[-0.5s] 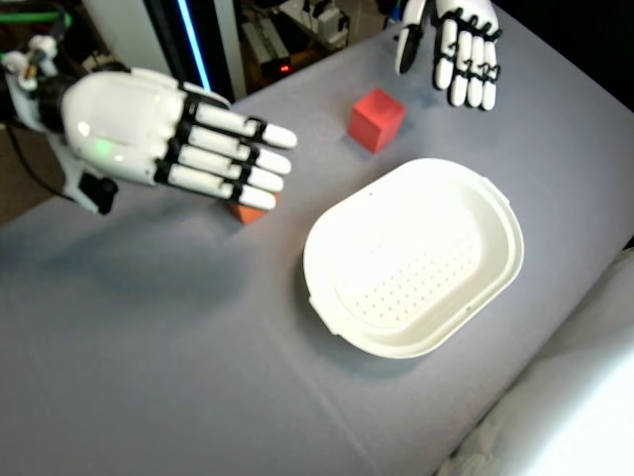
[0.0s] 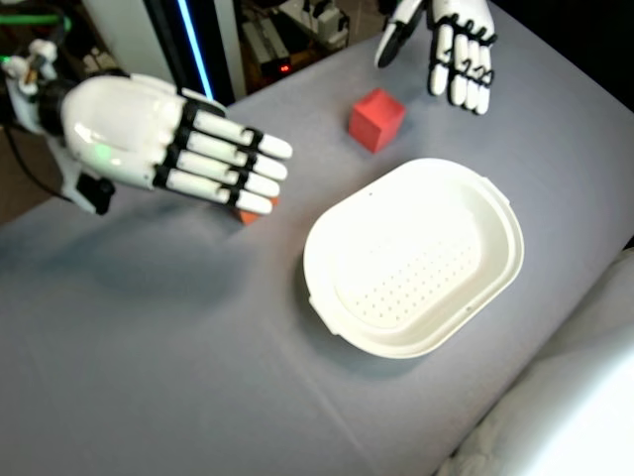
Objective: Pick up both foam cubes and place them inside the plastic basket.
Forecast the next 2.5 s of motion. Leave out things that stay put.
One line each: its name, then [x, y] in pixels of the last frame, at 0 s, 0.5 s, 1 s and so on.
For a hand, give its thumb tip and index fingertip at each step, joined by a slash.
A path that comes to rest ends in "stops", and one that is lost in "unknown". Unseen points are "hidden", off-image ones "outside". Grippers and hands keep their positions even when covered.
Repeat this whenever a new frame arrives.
red foam cube: [376, 120] [376, 120] [391, 120] [425, 120] [440, 178] [407, 206]
orange foam cube: [249, 193] [247, 181] [263, 179] [308, 177] [363, 223] [378, 301]
left robot hand: [226, 113]/[290, 152] [228, 145]/[295, 186] [238, 162]/[307, 191] [280, 157]/[355, 186] [354, 182]/[426, 248] [347, 130]/[429, 190]
right robot hand: [379, 65]/[436, 94] [347, 94]/[388, 145] [373, 101]/[391, 148] [405, 96]/[431, 142] [414, 165]/[472, 213] [407, 129]/[496, 169]

